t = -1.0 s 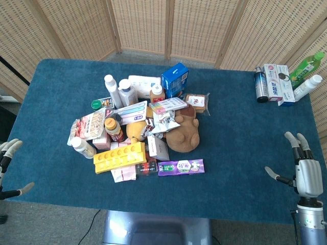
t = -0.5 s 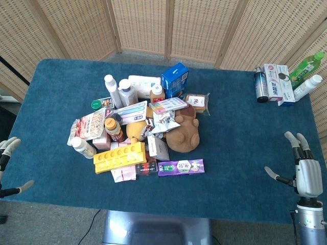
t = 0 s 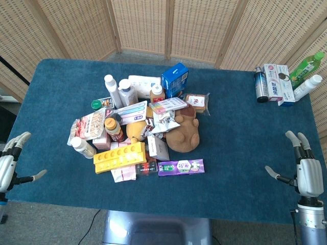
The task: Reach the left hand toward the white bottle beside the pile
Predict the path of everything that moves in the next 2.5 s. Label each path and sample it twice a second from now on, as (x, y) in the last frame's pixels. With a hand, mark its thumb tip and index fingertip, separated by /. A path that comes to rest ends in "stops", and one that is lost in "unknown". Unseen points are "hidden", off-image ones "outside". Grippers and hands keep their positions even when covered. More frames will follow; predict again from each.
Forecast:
white bottle with pale label: (84, 148) (84, 148) (84, 148) (81, 150) (75, 144) (71, 139)
left robot hand: (46, 170)/(31, 134) (70, 163)/(54, 129) (87, 157)/(72, 125) (86, 155)/(79, 139) (81, 147)/(72, 137) (77, 142)/(67, 132)

